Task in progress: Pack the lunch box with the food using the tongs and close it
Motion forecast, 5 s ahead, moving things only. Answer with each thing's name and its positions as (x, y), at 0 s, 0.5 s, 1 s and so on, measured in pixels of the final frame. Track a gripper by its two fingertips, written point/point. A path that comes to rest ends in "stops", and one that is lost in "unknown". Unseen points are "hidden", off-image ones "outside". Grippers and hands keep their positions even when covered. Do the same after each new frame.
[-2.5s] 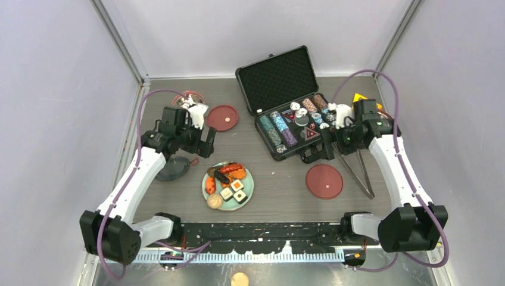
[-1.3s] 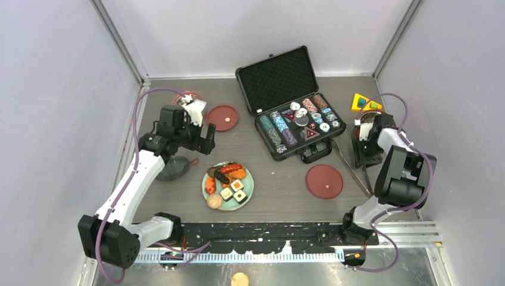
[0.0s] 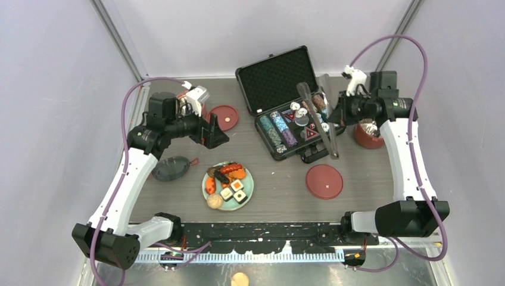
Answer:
metal tongs: (323, 115) (285, 107) (257, 107) (242, 101) (232, 93) (224, 87) (224, 87) (224, 87) (226, 88) (229, 89) (231, 91)
robot's left gripper: (212, 127)/(229, 137) (239, 105)/(242, 108) (246, 100)/(246, 103) (246, 101)/(246, 101) (232, 86)/(232, 86) (223, 75)/(222, 75) (222, 75)/(222, 75) (222, 75)/(222, 75) (225, 76)/(225, 76) (228, 78)/(228, 77) (229, 80)/(229, 80)
robot's right gripper: (330, 119)/(330, 119) (276, 105)/(276, 105) (253, 110)/(253, 110) (244, 116)/(247, 116) (254, 84)/(256, 92) (244, 97)/(244, 105) (237, 109)/(239, 116) (230, 110)/(231, 116) stops

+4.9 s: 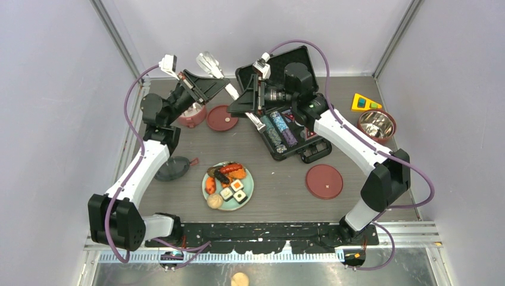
metal tongs: (230, 90) (232, 94) (231, 94) (231, 94) (230, 92) (237, 95) (252, 97) (265, 118) (265, 151) (269, 167) (273, 183)
robot's left gripper: (229, 80)/(229, 79) (232, 84)/(232, 83) (229, 82)/(229, 82) (229, 82)/(229, 81) (228, 81)/(228, 81) (229, 84)/(228, 84) (217, 90)/(219, 88) (187, 114)/(203, 114) (178, 123)/(196, 121) stops
robot's right gripper: (227, 111)/(230, 115) (228, 112)/(234, 116) (227, 109)/(231, 113) (227, 109)/(231, 113) (225, 110)/(228, 114) (227, 112)/(229, 114) (245, 109)/(249, 111) (266, 135)/(272, 131) (271, 166)/(275, 159) (276, 185)/(279, 176) (285, 198)/(287, 188)

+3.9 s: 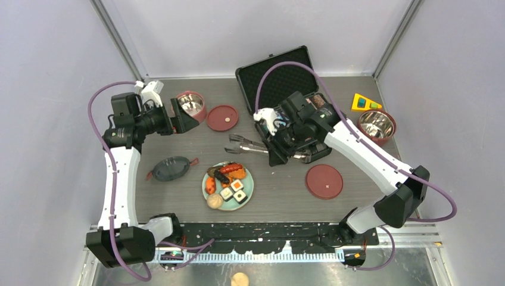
metal tongs: (264, 149) (269, 165) (273, 181) (273, 189) (270, 191) (270, 193) (270, 195) (270, 197) stops
robot's right gripper: (271, 164)/(275, 156) (275, 181)/(277, 173) (284, 198)/(286, 188) (280, 198)/(283, 187) (279, 204)/(282, 192) (278, 204)/(282, 191) (277, 206)/(280, 194) (277, 207)/(280, 195) (279, 210)/(282, 198) (275, 210)/(278, 198) (275, 210)/(278, 200)

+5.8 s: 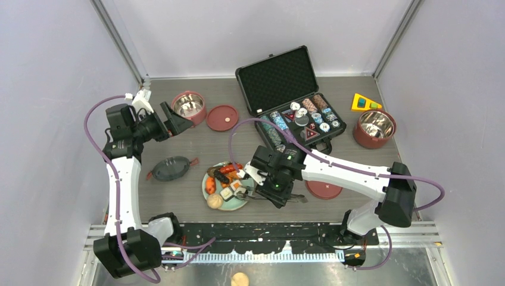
metal tongs: (270, 195) (266, 179) (251, 138) (219, 117) (213, 113) (211, 114) (210, 115) (209, 115) (211, 115) (219, 117) (236, 140)
sushi roll with dark centre: (240, 192) (235, 173) (220, 124) (196, 103) (192, 98) (189, 98) (188, 99) (190, 101) (194, 105) stops
robot's left gripper: (176, 128)/(192, 121) (176, 127)/(191, 119) (169, 126)/(182, 116) (164, 127)/(176, 116) (161, 127)/(172, 115) stops
robot's right gripper: (278, 206)/(281, 198) (276, 194)/(278, 187) (258, 148)/(262, 141) (226, 128)/(231, 122) (217, 125)/(221, 120) (213, 125)/(218, 120) (212, 125)/(216, 121) (211, 127)/(216, 122) (209, 126)/(215, 119) (217, 119)/(223, 112) (250, 160)/(253, 152)

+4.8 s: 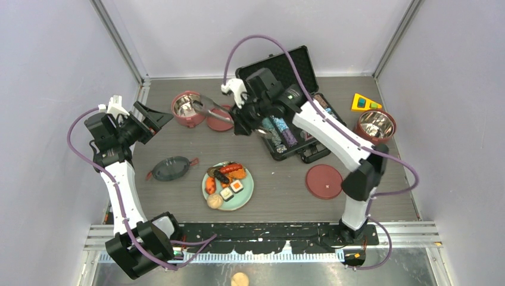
metal tongs: (230, 119) (248, 187) (246, 191) (244, 196) (243, 196) (244, 191) (240, 145) (227, 122) (211, 114) stops
round beige bun: (215, 201) (215, 201) (215, 201) (215, 201) (214, 199) (213, 193) (208, 135) (199, 108) (189, 99) stops
robot's right gripper: (235, 133)/(240, 126) (257, 195)/(258, 186) (254, 201)/(255, 191) (253, 205)/(254, 194) (254, 204)/(255, 195) (256, 198)/(256, 195) (249, 162)/(250, 159) (225, 122)/(227, 119) (213, 123)/(215, 121) (211, 126)/(213, 124) (210, 126)/(212, 125)

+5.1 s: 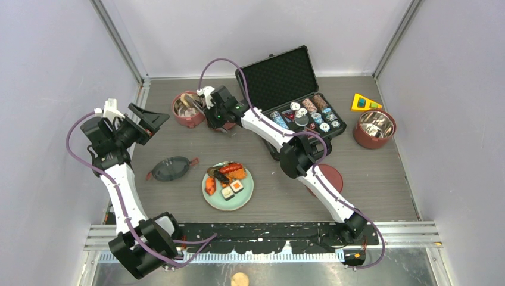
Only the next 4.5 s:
metal tongs: (208, 115) (206, 116) (207, 114) (216, 116) (246, 145) (269, 179) (274, 186) (275, 183) stops
robot's right gripper: (208, 126)/(211, 124) (205, 128)/(210, 123) (204, 127)/(210, 122) (213, 122)/(219, 116) (253, 159)/(257, 149) (279, 194)/(279, 185) (284, 194)/(284, 185) (287, 190)/(287, 181) stops

